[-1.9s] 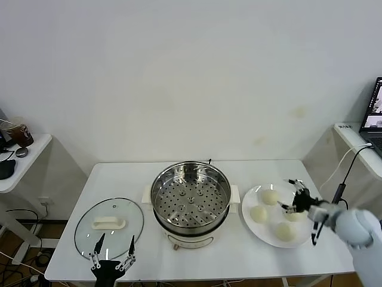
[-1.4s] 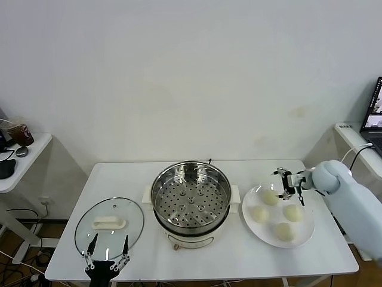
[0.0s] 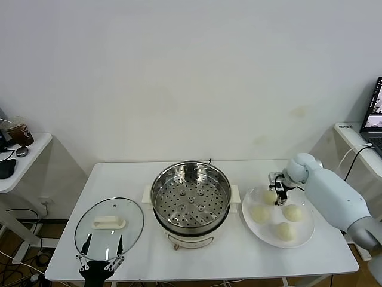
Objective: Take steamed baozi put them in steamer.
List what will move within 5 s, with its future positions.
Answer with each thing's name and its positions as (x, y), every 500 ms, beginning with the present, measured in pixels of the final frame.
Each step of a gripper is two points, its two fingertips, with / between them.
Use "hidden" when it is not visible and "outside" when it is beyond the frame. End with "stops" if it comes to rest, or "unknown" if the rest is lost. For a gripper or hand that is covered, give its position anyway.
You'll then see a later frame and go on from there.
white baozi: (270, 197) (271, 196) (269, 177) (227, 152) (187, 175) (188, 177) (189, 179) stops
robot's left gripper: (90, 235)/(120, 236) (89, 235)/(119, 236) (88, 229)/(118, 231) (80, 226)/(112, 227) (73, 226)/(105, 226) (69, 225)/(102, 225) (68, 224)/(101, 224) (70, 222)/(102, 221) (73, 222)/(102, 222) (66, 220)/(97, 220) (63, 220)/(94, 220)
robot's right gripper: (270, 191)/(273, 205) (271, 191)/(274, 202) (266, 168)/(268, 178) (216, 149)/(223, 159) (182, 173)/(193, 179) (184, 179)/(196, 181) (180, 178)/(200, 181) (199, 161)/(219, 174) (257, 179)/(269, 200) (269, 199)/(278, 220) (260, 201)/(269, 220)

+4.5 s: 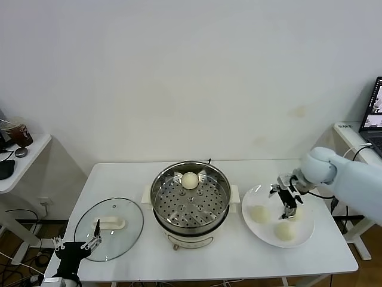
white baozi: (259, 214) (259, 214) (259, 214) (262, 211) (260, 195) (235, 179) (190, 184) (178, 188) (173, 193) (169, 197) (169, 197)
robot's left gripper: (66, 220)/(97, 220) (63, 220)/(94, 220) (60, 221)/(91, 221) (59, 221)/(91, 220) (64, 215)/(95, 215) (66, 210)/(97, 211) (60, 209)/(92, 210) (60, 209)/(91, 210) (59, 209)/(91, 209) (62, 207)/(93, 208) (65, 210)/(96, 212)
robot's right gripper: (269, 199)/(278, 220) (260, 201)/(269, 220) (254, 204)/(262, 221) (257, 208)/(261, 217) (263, 191)/(267, 200) (229, 165)/(234, 176) (184, 177)/(188, 188) (168, 189)/(170, 200) (166, 186)/(168, 203) (209, 171)/(217, 192) (271, 191)/(281, 213)

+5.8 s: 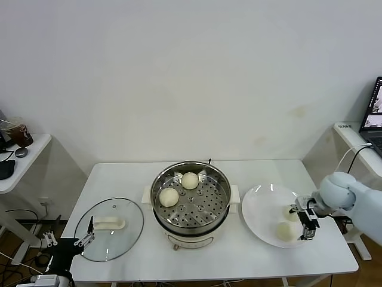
white baozi: (285, 231) (285, 230) (286, 226) (273, 196) (227, 179) (198, 190) (192, 207) (189, 213) stops
robot's left gripper: (59, 215)/(91, 216) (57, 216)/(89, 216) (57, 215)/(89, 216) (58, 212)/(90, 213) (60, 211)/(92, 212) (61, 211)/(92, 212) (57, 213)/(89, 213) (56, 213)/(88, 213) (59, 209)/(90, 210) (66, 209)/(96, 210) (62, 211)/(93, 212)
robot's right gripper: (288, 217)/(297, 239) (281, 220)/(289, 242) (281, 222)/(286, 236) (274, 191)/(279, 205) (217, 166)/(227, 179) (178, 197)/(194, 205) (182, 212)/(199, 215) (178, 208)/(203, 211) (213, 169)/(233, 183) (276, 177)/(288, 197) (297, 197)/(306, 218)

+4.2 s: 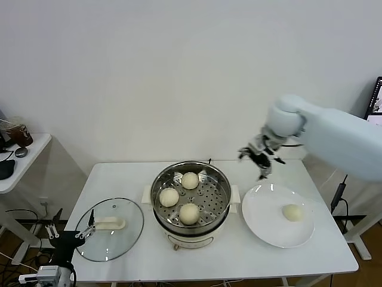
white baozi: (292, 213) (292, 213) (292, 213) (292, 213) (293, 211) (286, 194) (255, 174) (208, 178) (209, 183) (209, 189) (209, 193)
robot's left gripper: (61, 208)/(92, 209) (65, 209)/(96, 210) (60, 211)/(91, 212) (59, 211)/(90, 212) (59, 211)/(90, 212) (63, 207)/(93, 208) (67, 202)/(97, 204) (62, 202)/(93, 204) stops
robot's right gripper: (243, 164)/(258, 182) (288, 189)/(299, 210) (297, 199)/(305, 219) (292, 204)/(300, 222) (292, 207)/(297, 219) (292, 194)/(295, 203) (247, 158)/(251, 167) (210, 174)/(213, 185) (210, 187)/(212, 197) (210, 182)/(214, 201) (211, 166)/(212, 190)

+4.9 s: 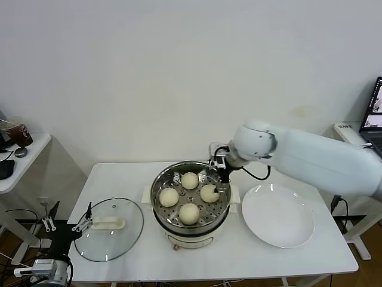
glass lid with cream handle: (109, 229) (109, 229) (109, 229) (109, 229) (109, 229) (109, 229) (108, 229) (107, 228) (101, 227) (91, 211) (114, 190)
robot's left gripper: (58, 201)/(89, 202) (67, 201)/(97, 203) (76, 204)/(106, 206) (62, 209)/(91, 216) (81, 217)/(92, 231) (98, 215)/(101, 230) (105, 205)/(107, 219) (106, 204)/(107, 211) (102, 207)/(103, 208) (80, 189)/(81, 191) (105, 162)/(107, 164)
robot's right gripper: (210, 169)/(212, 192) (221, 156)/(212, 179) (242, 158)/(223, 176) (309, 193)/(282, 198) (323, 227)/(296, 226) (319, 237)/(292, 237) (315, 240)/(288, 239) (312, 240)/(286, 240) (308, 240)/(282, 241) (297, 239)/(272, 241) (289, 236)/(265, 239)

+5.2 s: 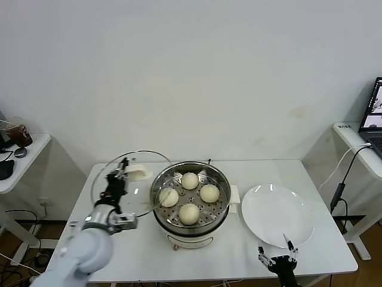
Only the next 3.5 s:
glass lid with cream handle: (132, 184) (165, 184) (184, 186) (188, 189) (189, 191) stops
robot's left gripper: (127, 159)/(128, 161) (167, 159)/(167, 161) (181, 160)/(182, 163) (185, 167)/(186, 169) (188, 169)/(188, 171) (185, 168)/(187, 176) (172, 177)/(186, 194) (127, 220)/(156, 228)
robot's right gripper: (286, 234)/(262, 237) (280, 233)/(256, 237) (277, 234)/(253, 238) (274, 235)/(250, 239) (274, 235)/(250, 240) (273, 235)/(250, 240) (273, 235)/(250, 240) (267, 237)/(244, 242)

